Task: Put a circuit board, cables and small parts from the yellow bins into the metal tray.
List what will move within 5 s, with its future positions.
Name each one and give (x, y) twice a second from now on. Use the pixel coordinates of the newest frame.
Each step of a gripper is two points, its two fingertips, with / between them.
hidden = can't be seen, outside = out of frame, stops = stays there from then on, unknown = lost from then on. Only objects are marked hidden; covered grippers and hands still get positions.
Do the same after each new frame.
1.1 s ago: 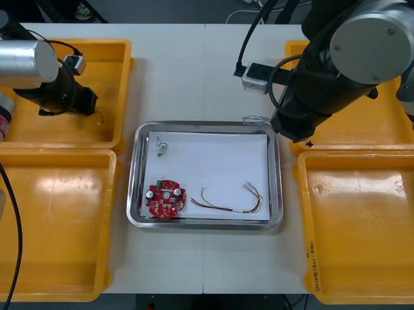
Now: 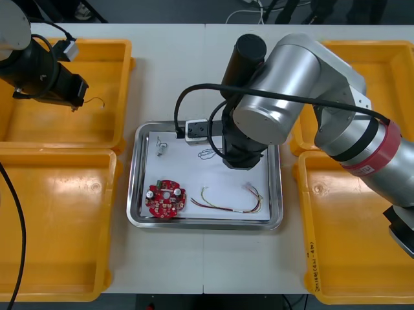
small silver motor with wire: (83, 103) (75, 98) (78, 95) (97, 92) (108, 97) (110, 99) (112, 100) (131, 110) (154, 122) (174, 134) (177, 142)
robot's left gripper: (81, 103)/(77, 103) (72, 98)/(68, 98) (74, 94)/(70, 93) (95, 89)/(90, 88) (107, 98)/(102, 97) (107, 98)/(102, 97) (108, 98)/(103, 97) (129, 110)/(124, 110) (158, 120)/(154, 120) (173, 132)/(169, 131) (173, 138)/(169, 137)
robot's right gripper: (230, 148)/(230, 148) (233, 153)/(233, 153) (230, 153)/(230, 153) (231, 163)/(231, 148) (233, 166)/(233, 146) (250, 162)/(251, 141) (256, 122)/(263, 101) (293, 100)/(309, 84) (329, 106)/(349, 96) (357, 120)/(381, 119) (380, 147)/(405, 147)

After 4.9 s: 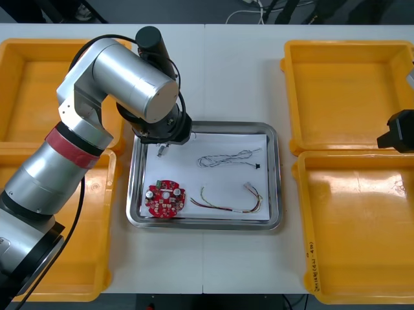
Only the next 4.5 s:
small silver motor with wire: (176, 139) (182, 150) stops
robot's left gripper: (173, 136)/(169, 136) (182, 142)/(166, 139) (184, 141)/(165, 139) (178, 135)/(157, 133) (140, 115)/(118, 116) (106, 92)/(84, 97) (73, 114)/(50, 116) (54, 140)/(31, 142) (35, 158)/(10, 161) (30, 170)/(5, 171)
robot's right gripper: (378, 144)/(403, 144) (393, 151)/outside (393, 172)/outside (387, 168)/(411, 171) (385, 177)/(409, 180) (384, 176)/(409, 179) (387, 172)/(412, 174) stops

